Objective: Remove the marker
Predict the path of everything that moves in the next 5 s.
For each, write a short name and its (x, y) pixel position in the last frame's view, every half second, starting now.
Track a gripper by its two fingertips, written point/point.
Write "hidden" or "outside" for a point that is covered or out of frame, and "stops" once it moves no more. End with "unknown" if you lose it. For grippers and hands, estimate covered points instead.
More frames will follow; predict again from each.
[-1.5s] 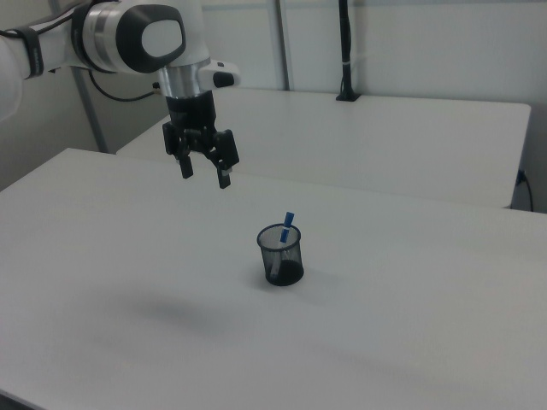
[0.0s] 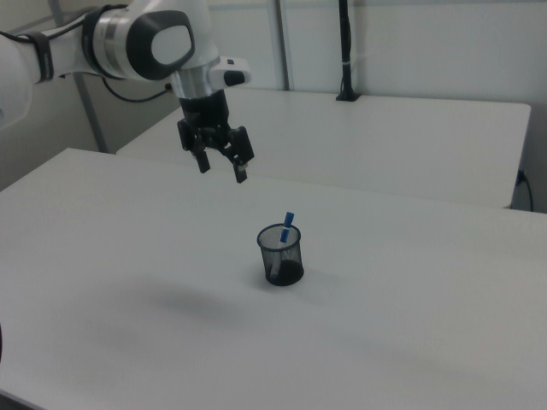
blue and white marker: (282, 245) (282, 245) (282, 245) (282, 245) (281, 245) (281, 244) (282, 240) (277, 218) (251, 205) (181, 243) (173, 267)
gripper: (241, 180)/(208, 171) (282, 188)/(251, 177) (295, 203)/(269, 193) (302, 207)/(279, 200) (299, 212)/(278, 207) (293, 221)/(277, 217) (291, 219)/(284, 218) (301, 185)/(294, 183) (269, 170)/(263, 168) (197, 223)/(190, 221) (184, 262)/(178, 260)

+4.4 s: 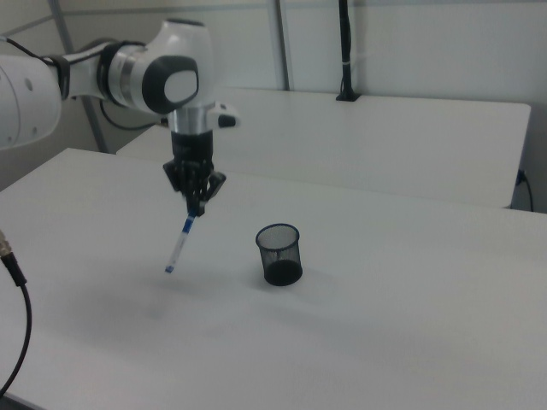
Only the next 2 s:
blue and white marker: (182, 240) (174, 264) (166, 288) (168, 294) (173, 295)
gripper: (201, 215)/(194, 213) (185, 262)/(178, 260) (195, 265)/(176, 260) (212, 246)/(179, 238) (242, 203)/(208, 194)

